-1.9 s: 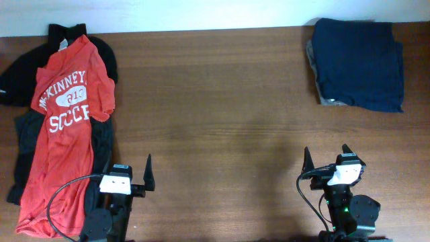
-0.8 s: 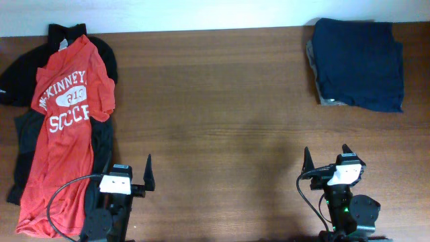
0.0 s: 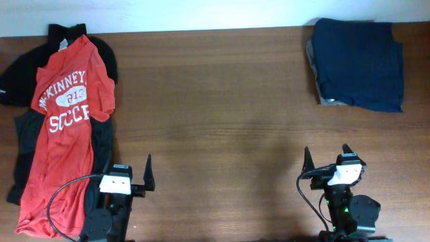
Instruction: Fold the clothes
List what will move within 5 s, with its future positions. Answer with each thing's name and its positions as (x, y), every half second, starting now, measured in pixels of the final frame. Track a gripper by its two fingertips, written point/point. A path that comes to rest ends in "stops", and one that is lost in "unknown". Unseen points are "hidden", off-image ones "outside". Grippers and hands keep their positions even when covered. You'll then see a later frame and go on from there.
red soccer T-shirt: (65, 131) (65, 131) (65, 131) (65, 131) (65, 131) (65, 131) (66, 131) (67, 131) (96, 111) (142, 77) (211, 50)
robot's left gripper: (111, 152)/(148, 155) (116, 146)/(154, 154) (100, 95)/(141, 106) (107, 57)/(140, 63) (92, 65)/(120, 64) (100, 116)/(116, 110) (103, 106)/(109, 104) (107, 92)/(107, 92) (157, 45)/(157, 45) outside outside
robot's right gripper: (308, 148)/(343, 145) (309, 141)/(349, 133) (317, 107)/(360, 96) (302, 62)/(334, 55) (288, 70)/(316, 66) (288, 73)/(314, 69) (288, 72)/(315, 68) (287, 71)/(314, 67) (287, 70)/(314, 65) (298, 67)/(323, 67) (290, 70)/(311, 68)

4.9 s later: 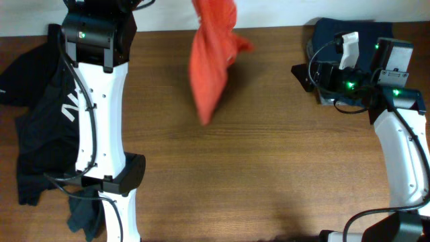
red soccer T-shirt: (214, 50) (200, 47) (202, 54) (195, 66) (188, 78) (183, 87) (186, 88) (188, 91) (197, 76) (202, 71) (202, 76)
robot's right gripper: (293, 69)/(315, 68) (250, 85)/(271, 74) (231, 92)/(253, 74) (222, 98)/(243, 77) (220, 115)/(236, 95) (220, 129)/(225, 106) (212, 128)/(215, 104) (228, 99)/(228, 99) (291, 51)/(291, 51) (330, 46)/(330, 46) (334, 34)/(334, 34)

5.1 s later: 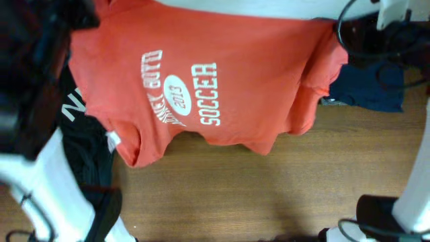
red soccer T-shirt: (202, 75) (218, 47) (215, 30) (219, 55) (222, 79) (222, 89) (220, 94) (219, 99) (219, 99) (220, 98) (225, 94)
robot's left gripper: outside outside outside (134, 48)/(134, 48) (126, 92)/(126, 92) (135, 117)/(135, 117) (137, 116)/(137, 116) (138, 112)/(138, 112) (138, 112)/(138, 112) (138, 112)/(138, 112) (132, 112)/(132, 112)
robot's right gripper: (334, 24)/(334, 24) outside (317, 9)/(317, 9) (311, 58)/(311, 58) (304, 80)/(304, 80) (264, 113)/(265, 113) (252, 112)/(267, 108) (240, 147)/(254, 143) (247, 141)/(261, 139) (262, 138)/(262, 138) (314, 121)/(314, 121)

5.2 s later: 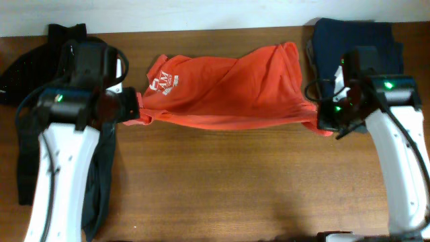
red soccer T-shirt: (227, 92) (230, 107) (223, 116) (221, 117) (221, 117) (221, 117) (221, 117) (221, 117) (221, 117) (222, 116) (227, 118)
robot's left gripper: (123, 109)/(123, 109) (113, 121)/(113, 121) (129, 123)/(129, 123) (141, 118)/(141, 118) (144, 110)/(145, 110) (133, 90)/(161, 87) (140, 54)/(168, 53) (151, 63)/(171, 62) (163, 71)/(166, 71) (155, 56)/(155, 56) (164, 86)/(164, 86)
robot's right gripper: (327, 124)/(327, 124) (334, 134)/(334, 134) (321, 132)/(322, 132) (307, 123)/(307, 123) (303, 119)/(303, 119) (292, 93)/(320, 96) (297, 69)/(327, 69) stops

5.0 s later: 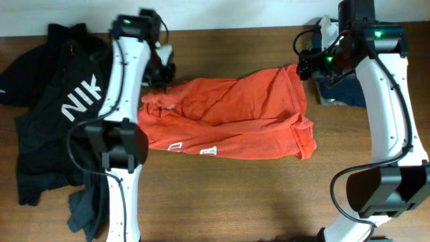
red soccer T-shirt: (228, 118) (229, 118) (229, 118) (229, 118) (229, 118) (229, 118) (229, 118) (229, 118) (226, 116) (211, 104) (208, 102)
robot's left gripper: (165, 91)/(165, 91) (163, 125)/(169, 126) (172, 107)/(195, 112) (198, 107)/(222, 117) (206, 104)/(226, 119) (174, 83)/(203, 92) (140, 85)/(162, 83) (155, 91)/(163, 91) (161, 82)/(161, 82) (150, 20)/(150, 20) (154, 22)/(154, 22)
robot's right gripper: (298, 72)/(327, 71) (298, 72)/(327, 71) (297, 70)/(327, 69) (297, 71)/(327, 69) (297, 71)/(327, 69) (297, 71)/(327, 70) (297, 71)/(327, 70) (297, 71)/(327, 70) (297, 71)/(327, 70) (297, 67)/(326, 66) (283, 55)/(306, 54)

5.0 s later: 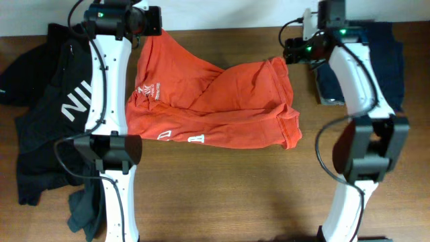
red soccer T-shirt: (208, 102) (210, 103) (210, 104) (210, 104) (210, 101) (212, 89) (214, 94) (217, 100) stops
robot's left gripper: (154, 22)/(154, 22) (162, 25)/(162, 25) (161, 29)/(161, 29) (160, 29)/(160, 29) (155, 28)/(155, 28) (126, 33)/(126, 33) (136, 54)/(136, 54) (158, 88)/(158, 88) (143, 110)/(167, 109) (136, 87)/(166, 86) (124, 74)/(155, 71)
robot's right gripper: (283, 55)/(306, 54) (260, 62)/(275, 61) (260, 61)/(275, 61) (264, 64)/(271, 65) (278, 49)/(278, 49) (318, 57)/(318, 57) (314, 69)/(314, 69) (314, 77)/(315, 77) (304, 93)/(320, 96) (300, 90)/(318, 92) (293, 95)/(294, 95)

